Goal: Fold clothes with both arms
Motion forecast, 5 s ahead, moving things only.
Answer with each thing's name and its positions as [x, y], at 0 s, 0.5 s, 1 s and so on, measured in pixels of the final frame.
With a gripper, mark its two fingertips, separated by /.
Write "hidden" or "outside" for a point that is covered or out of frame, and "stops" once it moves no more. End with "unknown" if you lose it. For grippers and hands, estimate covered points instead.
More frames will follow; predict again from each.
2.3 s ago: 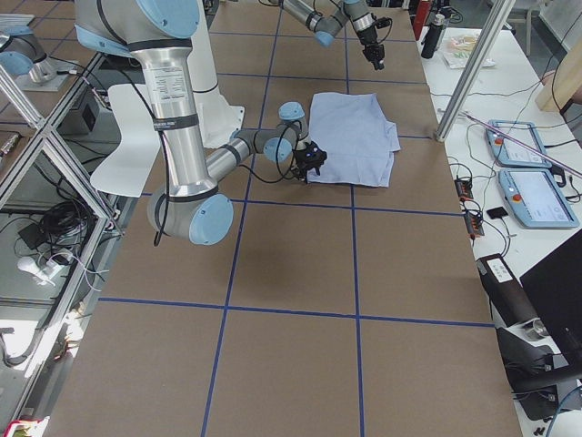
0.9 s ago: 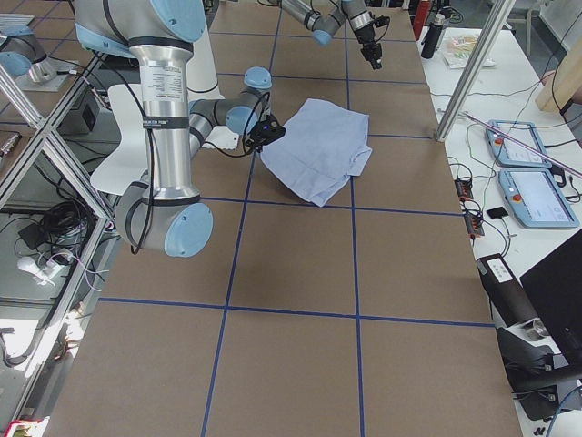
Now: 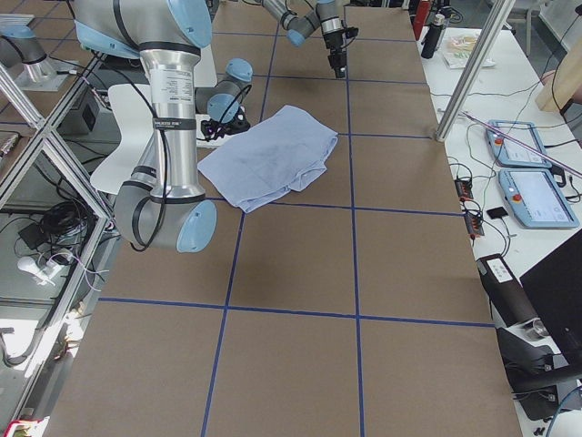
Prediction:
light blue shirt: [270, 157] [270, 157] [270, 157] [272, 156] [275, 154] [295, 145] [310, 139] [320, 135] [330, 131] stops
robot's left gripper: [337, 80]/[341, 79] [309, 93]/[312, 94] [291, 104]/[294, 107] [289, 107]/[291, 109] [293, 106]/[293, 106] [321, 97]/[321, 97] [369, 95]/[370, 95] [389, 94]/[390, 96] [385, 72]/[388, 74] [382, 65]/[385, 67] [382, 66]/[384, 67]
robot's right gripper: [224, 137]/[211, 140] [289, 131]/[269, 139] [313, 133]/[293, 143] [315, 133]/[296, 143] [314, 133]/[295, 143] [314, 133]/[295, 143] [316, 135]/[297, 145] [324, 134]/[306, 145] [312, 125]/[296, 137] [295, 128]/[279, 140] [285, 136]/[268, 146]

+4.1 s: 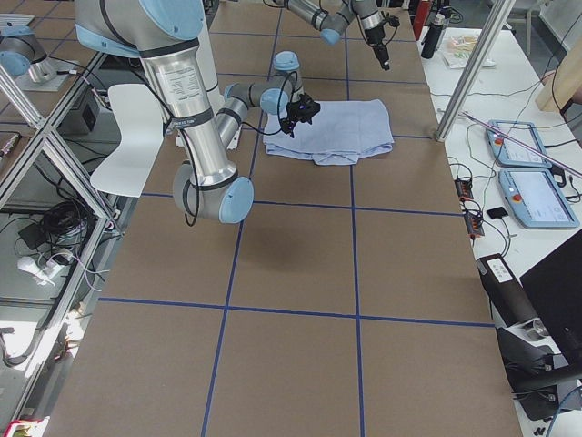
robot's left gripper: [384, 70]/[387, 72] [382, 65]/[385, 67] [382, 66]/[384, 67] [382, 65]/[385, 67] [382, 65]/[384, 67] [380, 65]/[383, 67] [378, 64]/[381, 65] [339, 70]/[343, 70] [286, 88]/[291, 88] [268, 98]/[272, 99] [262, 101]/[266, 103]
robot's right gripper: [309, 125]/[293, 137] [294, 129]/[278, 141] [285, 137]/[267, 147] [280, 139]/[263, 148] [277, 141]/[261, 149] [272, 145]/[267, 147] [270, 142]/[269, 142] [264, 138]/[264, 138] stops

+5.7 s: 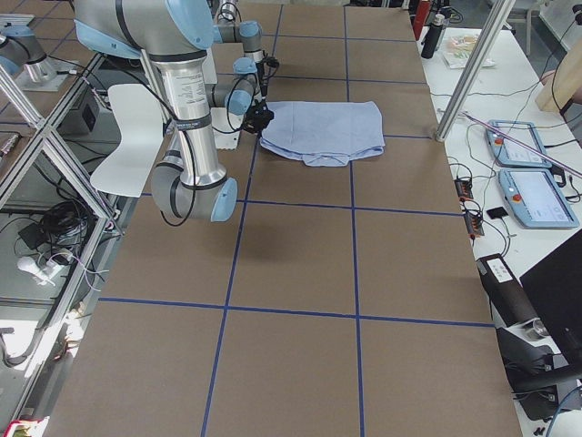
light blue shirt: [323, 131] [323, 131] [323, 131] [327, 131] [334, 130] [341, 130] [348, 130] [353, 130] [359, 129] stops
robot's left gripper: [260, 103]/[263, 105] [261, 104]/[262, 105] [262, 104]/[262, 104] [265, 89]/[265, 89] [309, 77]/[309, 77] [349, 74]/[349, 74] [365, 86]/[365, 86] [376, 96]/[376, 96] [383, 89]/[390, 91] [377, 79]/[385, 82] [368, 55]/[368, 61]
robot's right gripper: [260, 138]/[260, 138] [260, 137]/[260, 137] [260, 137]/[260, 137] [267, 127]/[267, 127] [300, 117]/[300, 117] [338, 121]/[338, 121] [360, 133]/[360, 133] [374, 142]/[373, 143] [397, 136]/[386, 145] [406, 138]/[392, 152] [406, 173]/[398, 192]

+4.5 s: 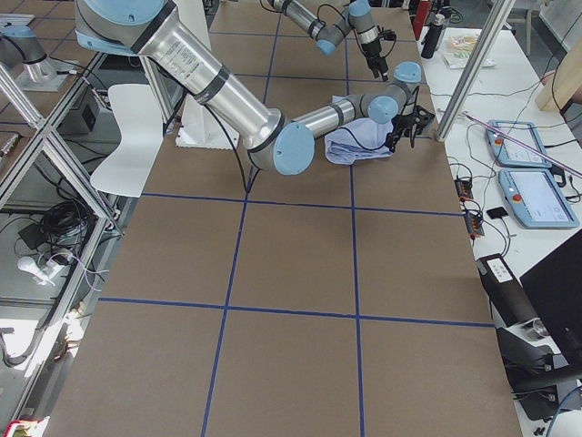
robot's left gripper: [377, 78]/[385, 82] [368, 55]/[367, 60] [363, 19]/[356, 27] outside/[339, 7] outside/[327, 0] stops
robot's right gripper: [406, 138]/[392, 152] [406, 174]/[398, 193] [393, 223]/[390, 248] [348, 266]/[347, 296] [332, 272]/[331, 303] [330, 274]/[328, 305] [326, 271]/[325, 302] [318, 271]/[316, 302] [313, 270]/[311, 300] [309, 266]/[306, 295] [310, 264]/[307, 293]

